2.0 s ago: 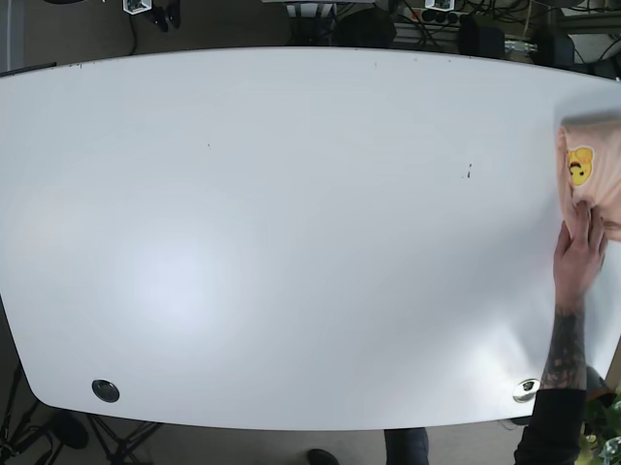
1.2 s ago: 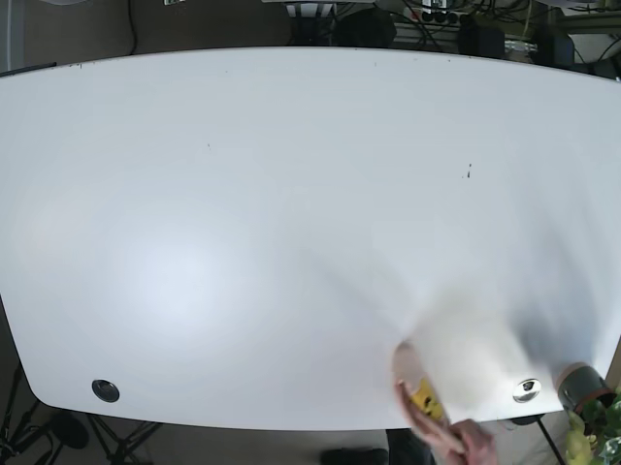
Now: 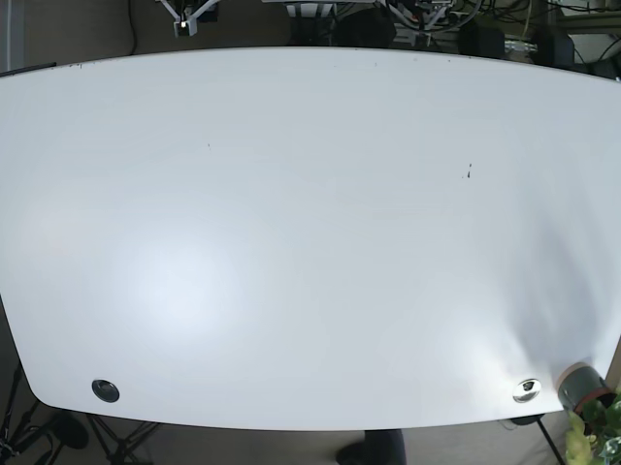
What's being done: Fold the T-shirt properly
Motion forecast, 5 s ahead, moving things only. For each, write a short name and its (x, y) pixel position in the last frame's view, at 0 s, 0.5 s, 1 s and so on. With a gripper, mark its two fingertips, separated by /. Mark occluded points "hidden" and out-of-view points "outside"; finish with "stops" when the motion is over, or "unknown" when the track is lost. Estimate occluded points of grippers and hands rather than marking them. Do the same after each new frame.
robot's left gripper: (414, 9)/(389, 8) (412, 11)/(388, 9) (422, 20)/(397, 19) (422, 20)/(397, 19) (423, 21)/(398, 20) (422, 20)/(397, 19) (422, 19)/(397, 18) (423, 8)/(398, 6) outside outside outside
robot's right gripper: (215, 23)/(208, 24) (210, 18)/(204, 18) (206, 19)/(199, 19) (206, 19)/(199, 19) (218, 18)/(211, 18) (222, 18)/(215, 18) (222, 19)/(215, 18) (222, 13)/(215, 13) (226, 0)/(219, 0) outside outside

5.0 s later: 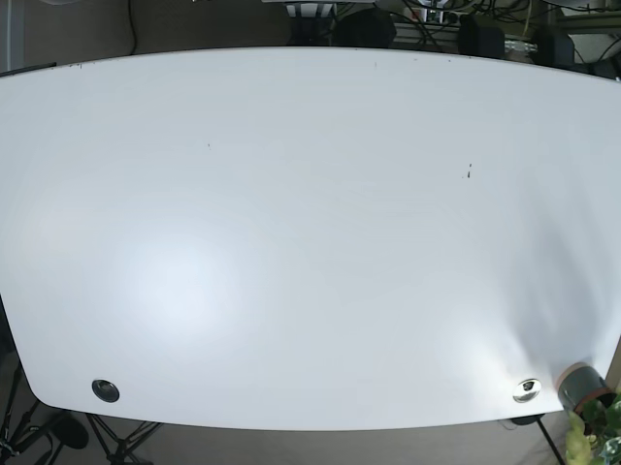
dark blue T-shirt: hidden hidden (61, 405) (237, 307) (276, 281) stops
robot's left gripper: outside outside outside outside (453, 6)/(423, 2) (458, 14)/(426, 9) (471, 41)/(437, 35) (473, 69)/(438, 66) (482, 84)/(433, 80) (485, 102)/(435, 98) (486, 114)/(436, 111)
robot's right gripper: outside outside outside outside outside outside (196, 6)/(186, 8) (195, 72)/(185, 74) (219, 121)/(173, 129) (256, 181)/(201, 195) (304, 237)/(254, 256)

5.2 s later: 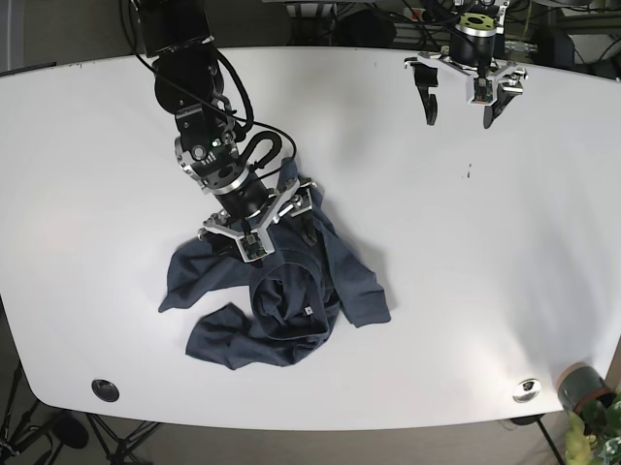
dark blue T-shirt: (276, 281) (276, 281) (275, 281) (271, 287) (271, 305) (273, 324) (272, 323) (271, 322) (272, 321) (289, 310) (340, 341)
robot's left gripper: (487, 118)/(437, 115) (488, 125)/(438, 122) (487, 133)/(438, 130) (449, 161)/(400, 154) (388, 187)/(338, 172) (333, 165)/(290, 142) (317, 187)/(275, 163) (309, 193)/(281, 179) (342, 197)/(340, 197) (454, 260)/(452, 260) (547, 346)/(544, 346)
robot's right gripper: (305, 247)/(257, 264) (298, 250)/(258, 260) (284, 265)/(281, 266) (276, 372)/(274, 373) (281, 461)/(278, 463) outside outside outside outside outside outside

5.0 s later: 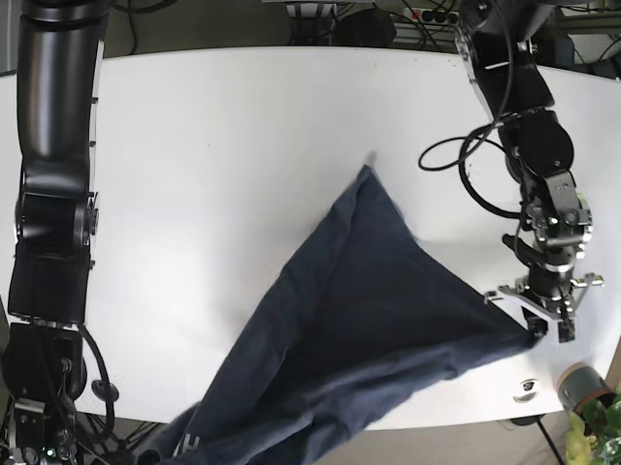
dark blue T-shirt: (340, 341) (425, 409) (310, 345) (349, 306) (356, 275) (348, 256) (352, 229) (356, 211) (358, 202) stops
robot's left gripper: (547, 346)/(544, 346) outside (596, 323)/(594, 323) (572, 267)/(570, 267) (573, 222)/(571, 222) (566, 183)/(565, 183) (581, 174)/(579, 174) (593, 167)/(591, 167) (593, 170)/(591, 170) (577, 163)/(575, 163) (576, 163)/(575, 163)
robot's right gripper: outside outside (119, 443)/(116, 443) (133, 358)/(131, 358) (144, 289)/(141, 289) (151, 217)/(149, 217) (143, 179)/(141, 179) (139, 153)/(137, 153) (155, 152)/(125, 151) (190, 234)/(154, 239) (229, 277)/(197, 281)

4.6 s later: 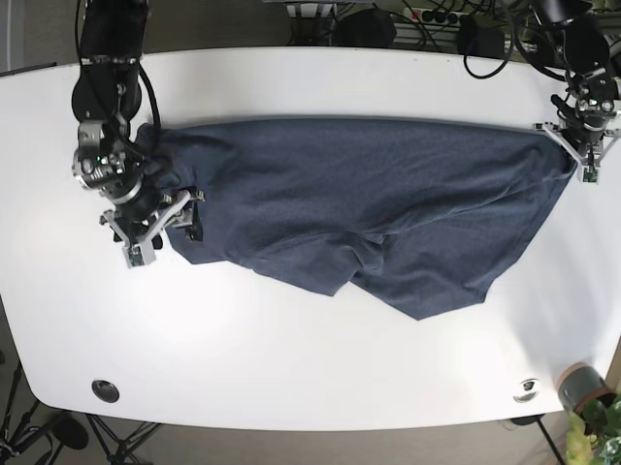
dark blue T-shirt: (356, 201) (356, 201) (356, 201) (356, 201) (354, 204) (340, 221) (301, 281) (301, 344) (332, 381) (344, 365) (344, 315)
robot's left gripper: (574, 162)/(573, 162) (576, 164)/(575, 164) (576, 163)/(575, 163) (576, 163)/(575, 163) (576, 163)/(575, 163) (567, 221)/(566, 221) (557, 324)/(555, 324) (573, 402)/(571, 402) (607, 462)/(605, 463) (591, 416)/(589, 416) (570, 307)/(568, 307)
robot's right gripper: (198, 247)/(163, 252) (235, 277)/(203, 280) (282, 267)/(250, 272) (281, 267)/(266, 269) (276, 265)/(275, 265) (250, 298)/(249, 299) (191, 390)/(190, 391) outside outside (140, 453)/(139, 453) (139, 342)/(138, 342)

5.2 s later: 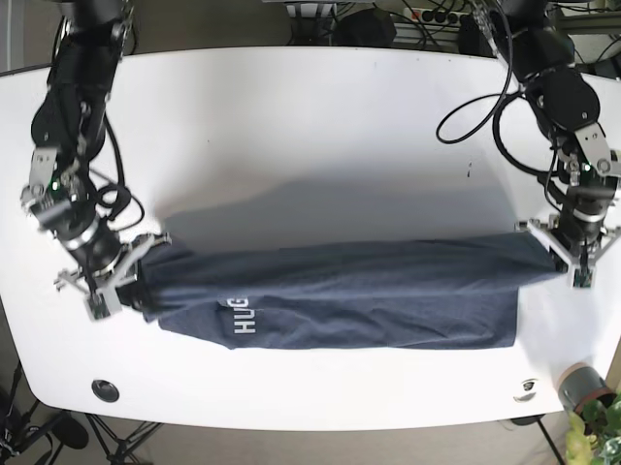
dark blue T-shirt: (343, 294) (345, 261) (345, 230) (345, 221) (344, 211) (343, 205) stops
robot's left gripper: (564, 273)/(563, 273) (570, 196)/(568, 196) (566, 138)/(564, 138) (569, 117)/(552, 114) (583, 138)/(551, 131) (594, 197)/(560, 194) (576, 219)/(542, 214) (574, 218)/(540, 212) (573, 215)/(540, 211) (586, 253)/(551, 251) (579, 269)/(535, 282)
robot's right gripper: (144, 304)/(143, 304) (151, 203)/(150, 203) (164, 149)/(163, 149) (181, 117)/(159, 120) (177, 140)/(138, 143) (169, 214)/(131, 214) (163, 268)/(130, 263) (169, 279)/(138, 272) (186, 282)/(155, 277) (191, 276)/(183, 276) (188, 275)/(186, 275)

